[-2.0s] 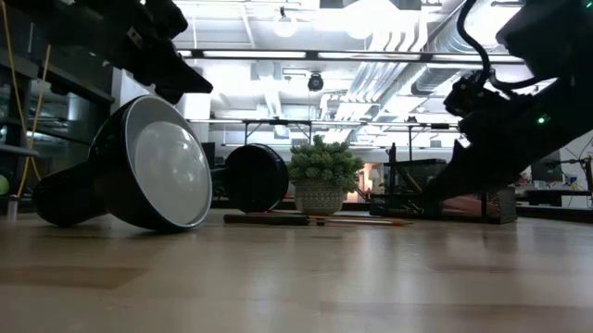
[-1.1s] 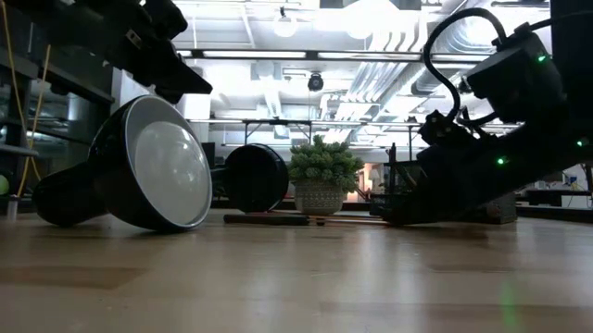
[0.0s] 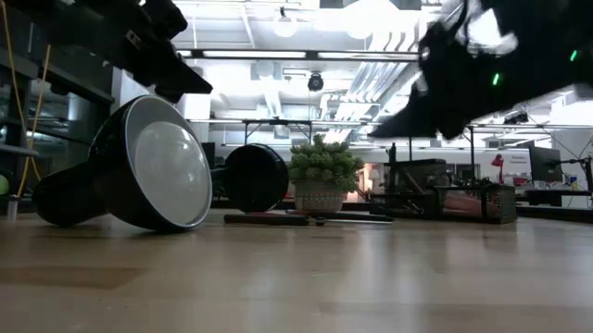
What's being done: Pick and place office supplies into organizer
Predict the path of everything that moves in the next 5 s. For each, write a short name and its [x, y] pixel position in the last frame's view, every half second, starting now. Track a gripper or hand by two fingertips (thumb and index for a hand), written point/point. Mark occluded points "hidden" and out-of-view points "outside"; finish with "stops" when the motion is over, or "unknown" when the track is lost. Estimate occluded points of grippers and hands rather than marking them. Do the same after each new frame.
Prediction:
yellow pencil: [354, 130] [341, 21] hidden hidden hidden hidden hidden hidden hidden [277, 1] [321, 25]
robot's left gripper: [209, 89]/[209, 89] [224, 8]/[224, 8] outside outside outside outside outside outside outside outside [317, 8]/[317, 8]
robot's right gripper: [369, 136]/[369, 136] [379, 29]/[380, 29] outside outside outside outside outside outside outside outside outside

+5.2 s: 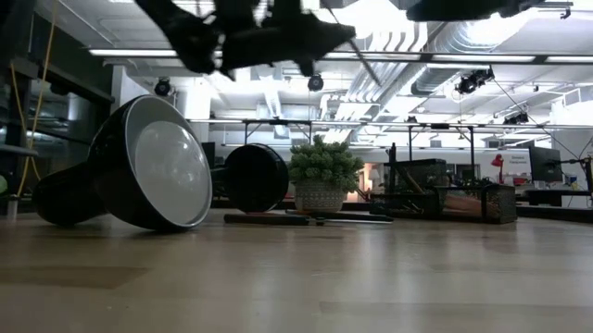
yellow pencil: [350, 42] [394, 84] [395, 99] [401, 112] [407, 125] [413, 138] [414, 148] [407, 157] [401, 169] stops
robot's left gripper: [356, 28]/[356, 28] [401, 79]/[401, 79] [402, 96]/[402, 96] [409, 100]/[409, 100] [415, 107]/[416, 107] [418, 116]/[418, 116] [419, 128]/[424, 126] [414, 100]/[424, 97] [401, 95]/[407, 91] [356, 77]/[356, 76] [285, 45]/[284, 44]
robot's right gripper: [408, 14]/[408, 14] outside outside outside outside outside outside outside outside [464, 5]/[464, 5] [409, 86]/[409, 86]

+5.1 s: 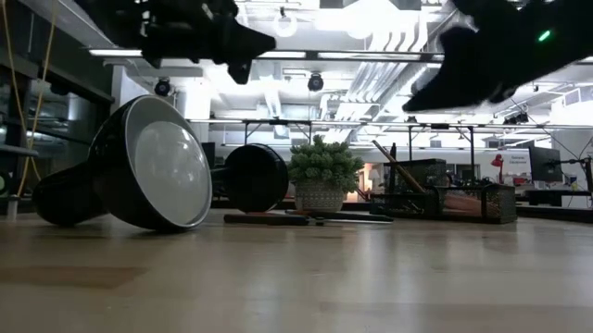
dark pen: [340, 216] [340, 216] [340, 216] [340, 216] [340, 216] [340, 216] [340, 216] [341, 206] [352, 144] [365, 82] hidden
robot's left gripper: [275, 42]/[274, 41] [257, 21]/[256, 20] [252, 33]/[250, 31] [252, 34]/[250, 33] [252, 34]/[250, 33] [252, 35]/[250, 34] [252, 34]/[251, 32] [253, 32]/[252, 30] [257, 25]/[255, 24] [269, 1]/outside outside
robot's right gripper: [403, 106]/[403, 106] [407, 168]/[407, 168] [387, 184]/[387, 184] [393, 190]/[397, 190] [392, 211]/[398, 211] [374, 222]/[381, 221] [360, 222]/[367, 222] [359, 215]/[361, 215] [360, 143]/[362, 144] [369, 44]/[371, 45] outside

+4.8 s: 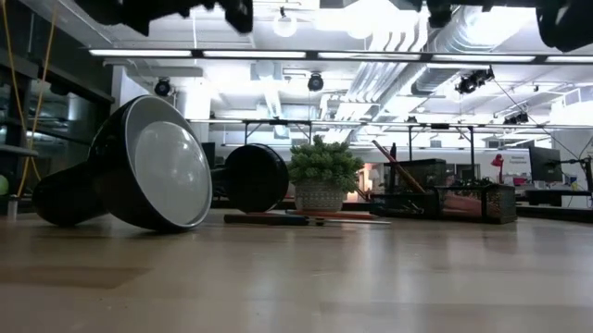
robot's right gripper: outside outside outside outside outside outside outside outside outside outside [346, 15]/[358, 11]

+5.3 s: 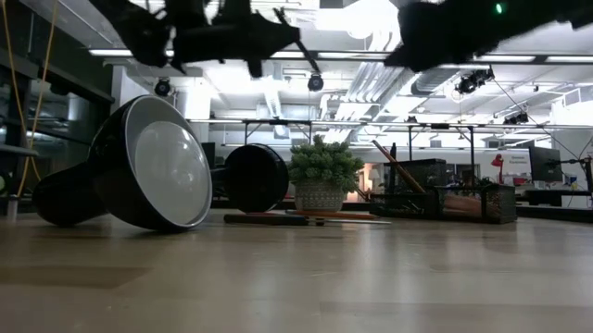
dark pen: [297, 41] [347, 68] [362, 81] [378, 95] hidden hidden hidden [399, 177] stops
rounded black object: hidden hidden hidden hidden hidden hidden [476, 139] [452, 72] hidden hidden hidden
human hand: outside outside outside outside outside outside [347, 74]/[398, 37] [314, 26]/[368, 9] outside outside outside
robot's left gripper: [299, 31]/[299, 30] [349, 57]/[349, 56] [386, 64]/[387, 64] [383, 88]/[384, 87] [395, 100]/[395, 100] [400, 118]/[400, 118] [399, 120]/[399, 119] [397, 120]/[401, 118] [377, 94]/[380, 92] [338, 73]/[336, 67] [335, 101]/[334, 99]
robot's right gripper: [384, 60]/[388, 60] [404, 83]/[404, 83] [416, 74]/[416, 74] [418, 72]/[418, 72] [418, 73]/[418, 73] [418, 73]/[418, 73] [417, 73]/[417, 73] [417, 73]/[417, 73] [417, 75]/[417, 75] [399, 104]/[400, 104] [392, 116]/[394, 117]

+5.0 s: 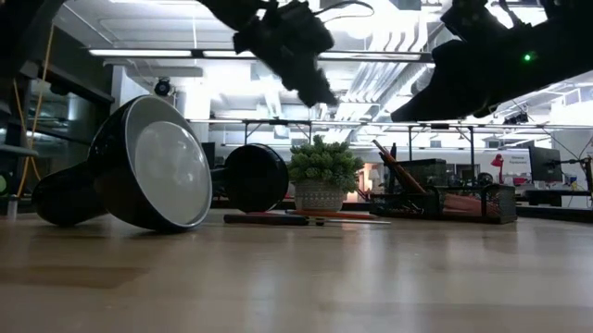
orange pen: [332, 215] [332, 215] [332, 215] [332, 215] [332, 215] [332, 215] [332, 215] [332, 215] [329, 215] [320, 215] [317, 215]
black mesh desk organizer: [443, 192] [443, 192] [443, 192] [443, 192] [443, 192] [442, 192] [440, 192] [440, 192] [436, 191] [425, 188] [422, 191]
robot's left gripper: [335, 101]/[334, 99] [285, 94]/[285, 93] [239, 97]/[238, 96] [229, 108]/[229, 108] stops
robot's right gripper: [392, 116]/[394, 117] [389, 125]/[391, 125] [387, 167]/[389, 167] [388, 190]/[391, 189] [380, 219]/[388, 216] [368, 221]/[377, 220] [367, 220]/[376, 219] [358, 208]/[368, 208] [357, 225]/[367, 224] [340, 227]/[342, 226] [338, 218]/[339, 218]

